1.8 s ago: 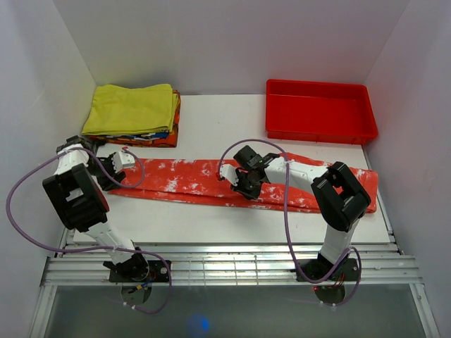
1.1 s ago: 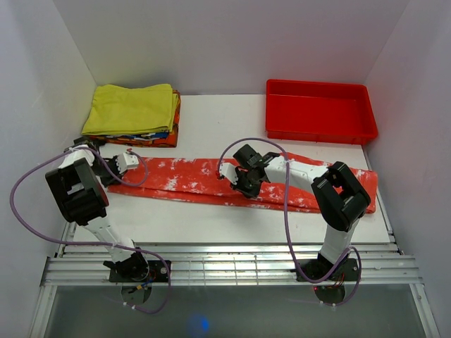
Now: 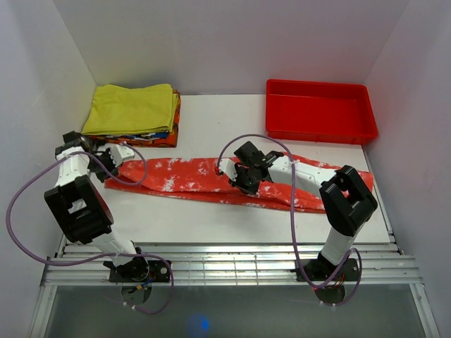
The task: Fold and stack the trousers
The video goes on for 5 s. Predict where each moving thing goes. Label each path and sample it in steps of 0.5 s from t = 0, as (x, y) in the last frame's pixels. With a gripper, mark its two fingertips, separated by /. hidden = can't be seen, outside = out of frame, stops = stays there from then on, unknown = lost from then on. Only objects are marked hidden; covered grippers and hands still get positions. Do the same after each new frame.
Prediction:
red and white tie-dye trousers: (246, 182) (247, 184) (248, 186) (247, 189) (247, 189) (247, 189) (247, 190) (246, 191) (242, 194) stops
robot's left gripper: (118, 174)/(118, 174) (118, 191)/(118, 192) (107, 185)/(111, 191) (121, 143)/(134, 159) (208, 145)/(219, 158) (235, 148)/(247, 154) (224, 134)/(238, 138) (232, 153)/(244, 152) (258, 176)/(269, 173) (269, 189)/(281, 184) (278, 188)/(289, 182)
robot's right gripper: (244, 192)/(244, 192) (245, 199)/(245, 199) (245, 203)/(246, 203) (244, 205)/(246, 194) (277, 188)/(280, 184) (278, 162)/(285, 155) (278, 167)/(279, 167) (278, 177)/(278, 177) (280, 187)/(280, 187) stops

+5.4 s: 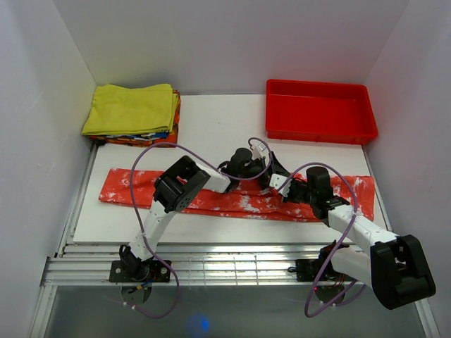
robot's left gripper: (284, 187)/(293, 179) (282, 182)/(287, 172) (287, 175)/(291, 163) (287, 158)/(290, 148) (272, 151)/(276, 141) (287, 175)/(294, 167) (300, 165)/(305, 157) (293, 153)/(298, 147) (234, 112)/(245, 110) (160, 151)/(173, 151) (130, 195)/(142, 191)
robot's right gripper: (280, 187)/(280, 187) (286, 194)/(288, 188) (289, 205)/(290, 204) (290, 207)/(290, 206) (290, 207)/(290, 207) (290, 207)/(290, 206) (290, 207)/(290, 207) (290, 207)/(290, 207) (291, 205)/(292, 199) (316, 197)/(322, 191) (323, 209)/(331, 205)

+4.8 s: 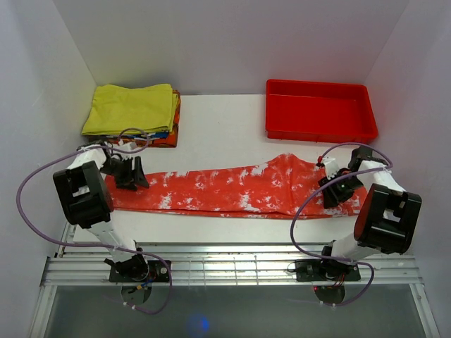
red and white tie-dye trousers: (243, 189) (240, 189) (240, 189) (240, 189) (235, 188) (226, 185) (230, 185) (238, 186) (243, 187) (246, 187) (248, 187)
robot's left gripper: (138, 189)/(150, 186) (114, 192)/(129, 186) (86, 183)/(103, 177) (97, 203)/(108, 196) (107, 198)/(108, 196) (77, 166)/(79, 166) (146, 155)/(147, 155) (196, 169)/(197, 169) (214, 180)/(216, 180) (229, 187)/(231, 187) (238, 190)/(245, 190)
robot's right gripper: (324, 207)/(331, 202) (319, 210)/(332, 204) (326, 201)/(339, 194) (327, 207)/(340, 202) (327, 205)/(339, 200) (318, 188)/(330, 183) (332, 195)/(347, 192) (336, 202)/(351, 201) (335, 204)/(350, 203) stops

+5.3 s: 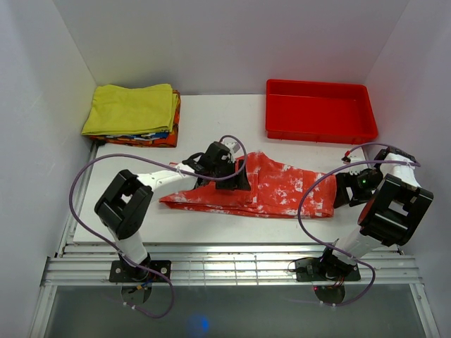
robot's left gripper: (235, 188)/(250, 189) (178, 161)/(196, 161) (151, 182)/(168, 179) (163, 190)/(171, 188) (159, 191)/(159, 191) (145, 186)/(148, 181) (167, 169)/(170, 167) (156, 174)/(159, 169) (157, 182)/(160, 180) (164, 199)/(168, 196) (140, 188)/(148, 184)
robot's right gripper: (334, 207)/(349, 205) (333, 199)/(346, 197) (328, 209)/(340, 208) (328, 212)/(341, 212) (328, 211)/(341, 212) (330, 209)/(342, 210) (311, 190)/(322, 187) (306, 201)/(316, 201) (309, 193)/(320, 191) (331, 193)/(345, 195) (324, 201)/(335, 205)

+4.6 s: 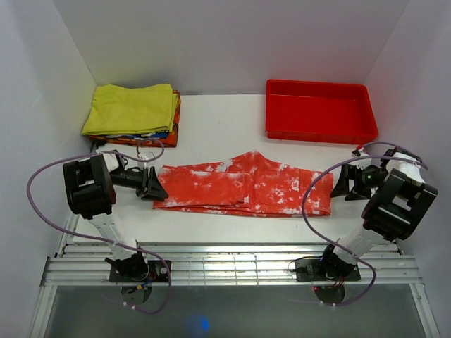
red and white tie-dye trousers: (243, 187) (243, 187) (243, 187) (225, 184) (208, 179) (216, 175) (231, 178) (238, 183) (246, 188) stops
robot's left gripper: (164, 199)/(168, 195) (141, 189)/(149, 186) (154, 191)/(158, 186) (156, 188)/(156, 188) (128, 160)/(128, 160) (166, 145)/(166, 145) (218, 160)/(218, 160) (252, 177)/(252, 177) (267, 186)/(267, 186) (252, 183)/(252, 183) (243, 179)/(243, 179)
robot's right gripper: (330, 195)/(344, 198) (324, 201)/(335, 205) (325, 202)/(332, 205) (318, 201)/(324, 203) (309, 191)/(317, 193) (284, 193)/(289, 195) (280, 193)/(280, 193) (279, 191)/(279, 191) (280, 192)/(280, 192) (302, 174)/(303, 174) (278, 199)/(279, 199)

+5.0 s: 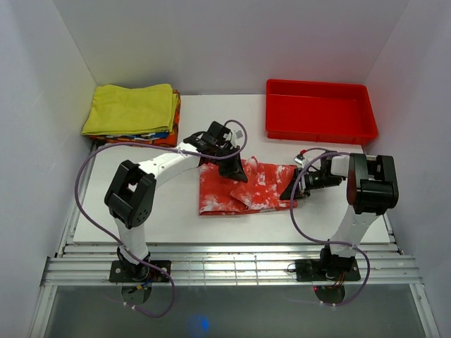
red and white tie-dye trousers: (247, 188) (228, 182) (228, 182) (227, 179) (230, 179) (235, 182) (237, 183) (238, 183) (239, 183) stops
robot's left gripper: (246, 180)/(246, 180) (224, 172)/(224, 172) (224, 171)/(224, 171) (224, 156)/(224, 156) (249, 157)/(249, 157) (266, 170)/(266, 170) (267, 175)/(267, 175) (270, 174)/(270, 174) (269, 182)/(282, 177) (220, 146)/(232, 144) (207, 188)/(210, 185)
robot's right gripper: (280, 197)/(280, 198) (257, 193)/(258, 193) (263, 183)/(263, 183) (264, 188)/(264, 188) (264, 188)/(264, 188) (264, 188)/(264, 188) (280, 179)/(281, 179) (277, 191)/(277, 191) (276, 192)/(276, 192) (301, 153)/(310, 152) (260, 181)/(265, 181)

